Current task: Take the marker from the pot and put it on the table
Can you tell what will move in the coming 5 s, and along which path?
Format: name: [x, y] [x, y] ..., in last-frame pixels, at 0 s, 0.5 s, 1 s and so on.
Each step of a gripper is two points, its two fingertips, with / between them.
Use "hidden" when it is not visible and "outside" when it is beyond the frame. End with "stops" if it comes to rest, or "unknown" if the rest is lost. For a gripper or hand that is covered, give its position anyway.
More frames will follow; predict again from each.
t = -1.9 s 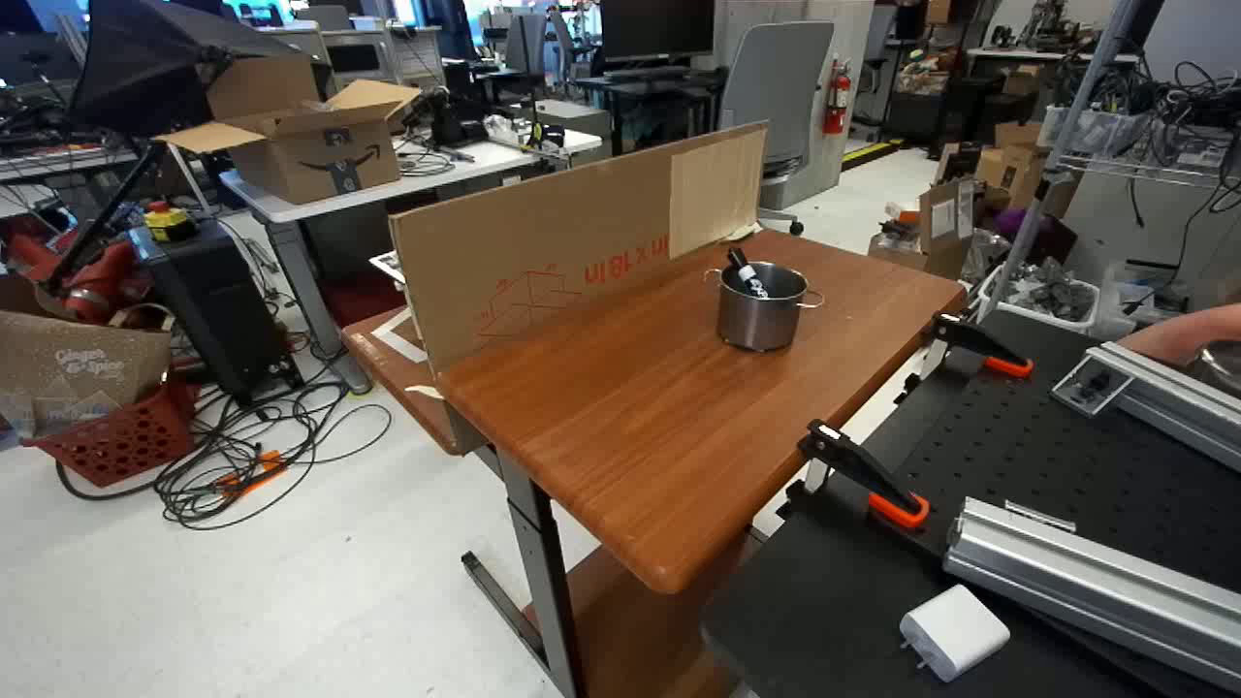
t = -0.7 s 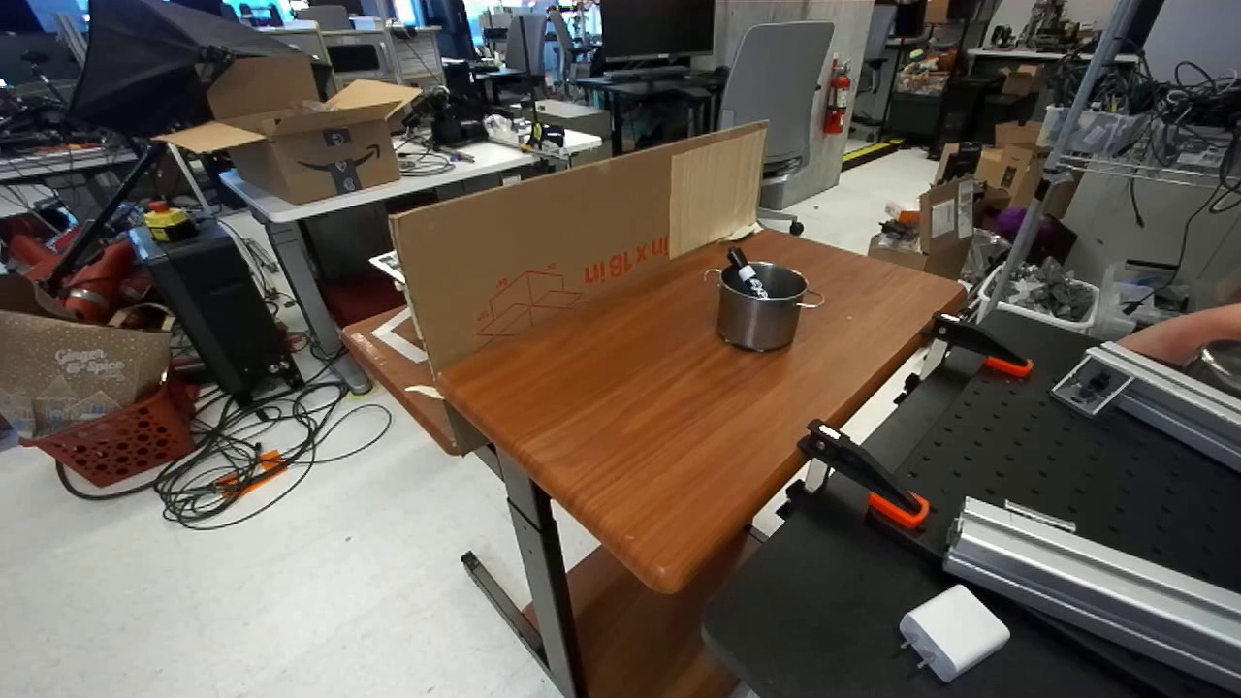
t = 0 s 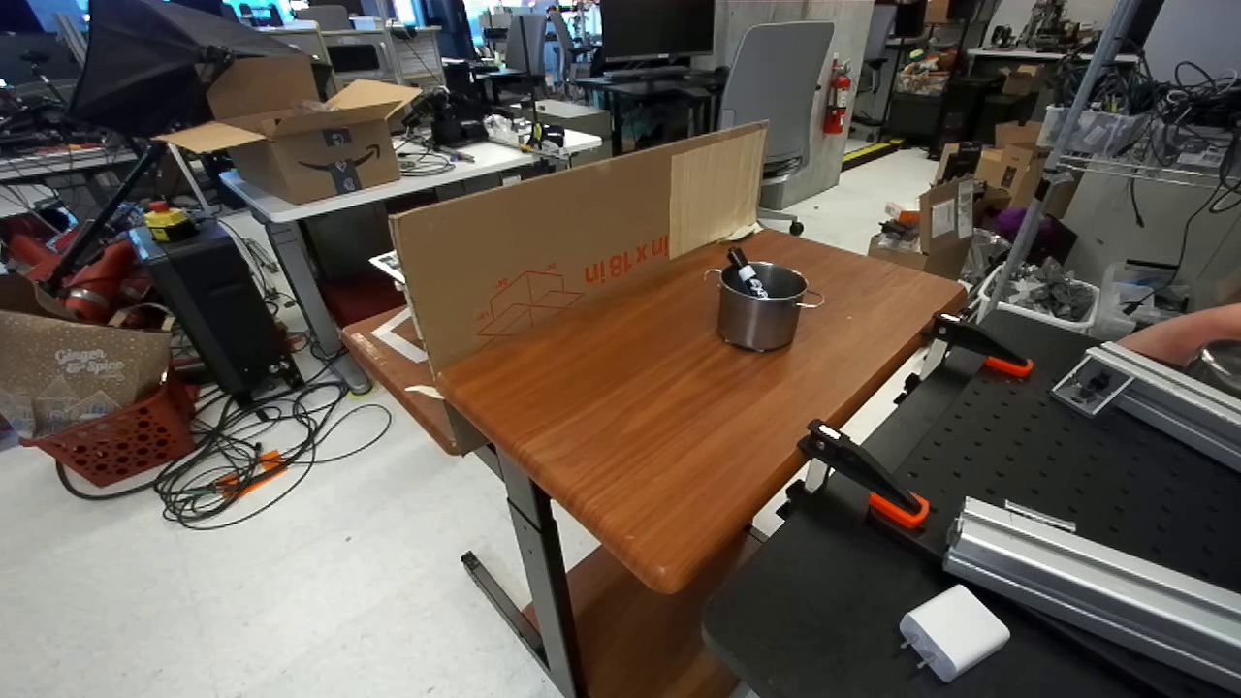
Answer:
gripper: [959, 16]/[912, 34] [959, 16]/[912, 34] [959, 16]/[912, 34] [959, 16]/[911, 34] [884, 88]/[834, 108] [833, 160]/[778, 173] [812, 195]/[757, 209] [781, 218]/[727, 233] [757, 244]/[703, 261] [736, 261]/[708, 271] [726, 263]/[715, 267]

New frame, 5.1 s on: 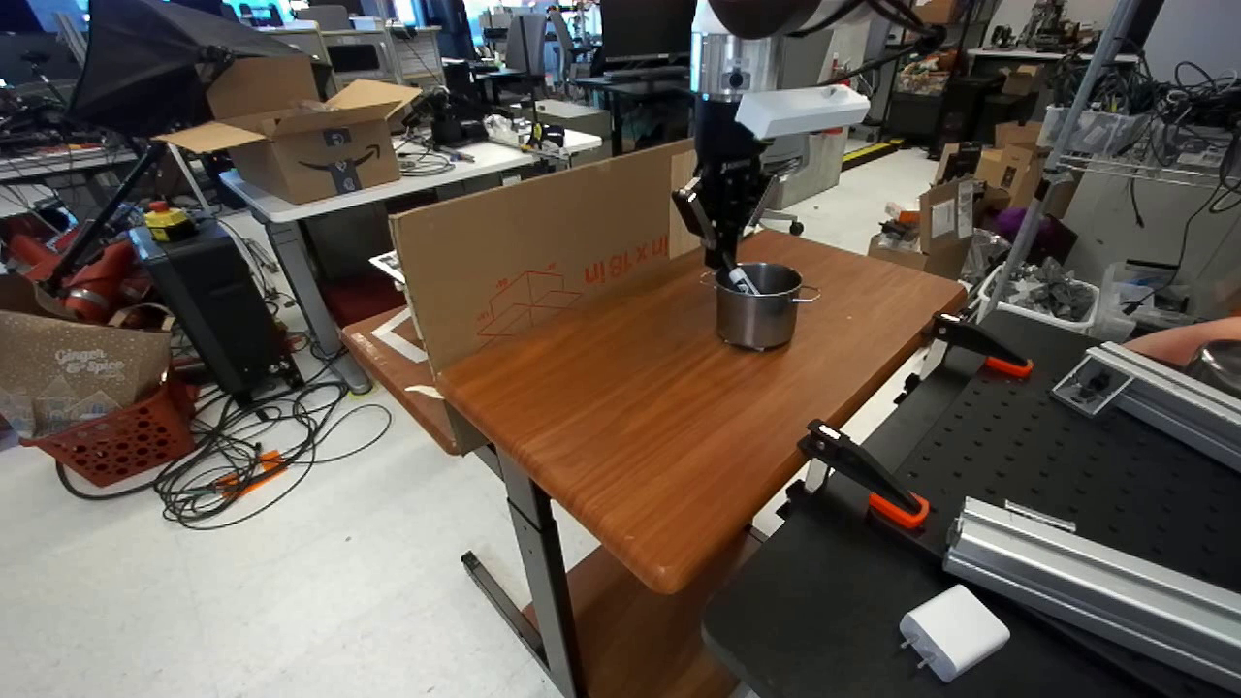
black and white marker: [750, 291] [758, 256] [767, 197] [769, 191] [759, 227] [754, 240] [749, 254] [745, 272] stops
gripper: [726, 263]/[715, 267] [734, 226]/[722, 229] [760, 160]/[748, 158] [769, 168]/[756, 163] [762, 210]/[749, 206] [766, 216]/[754, 212] [759, 239]/[748, 235] [757, 263]/[745, 261] [761, 265]/[741, 261] [778, 265]/[727, 258] [783, 263]/[725, 255]

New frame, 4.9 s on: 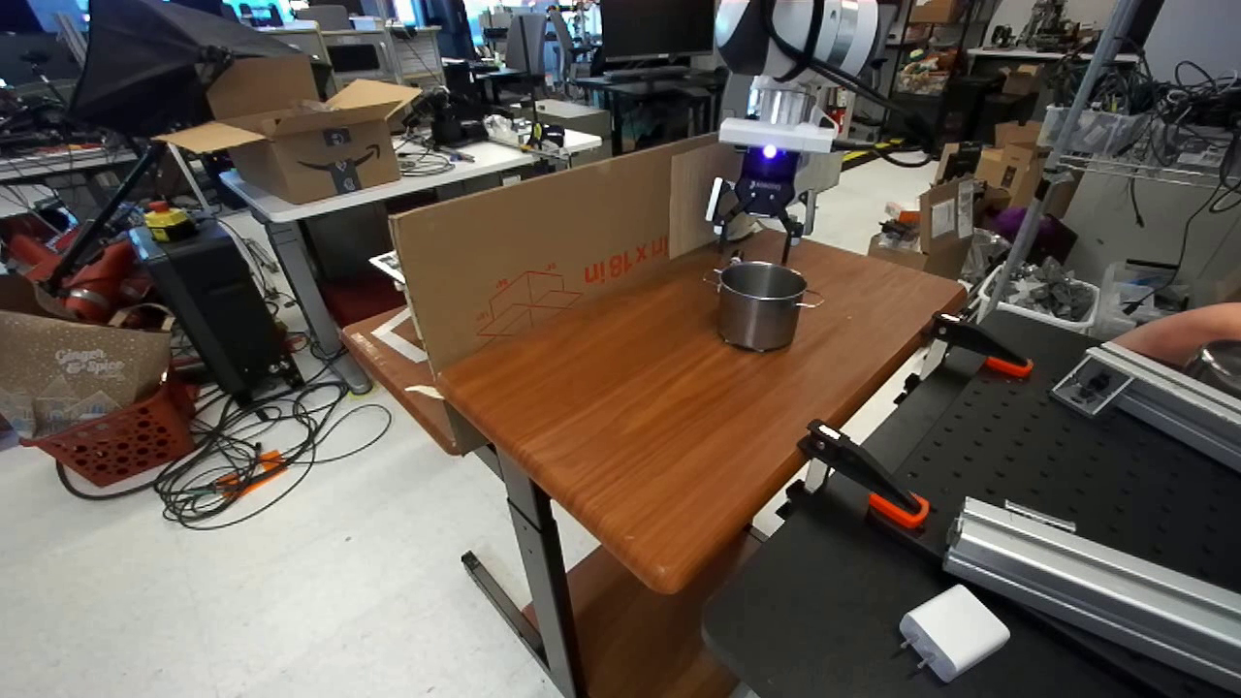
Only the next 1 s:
gripper: [783, 263]/[725, 255] [782, 255]/[724, 246] [793, 231]/[732, 221]

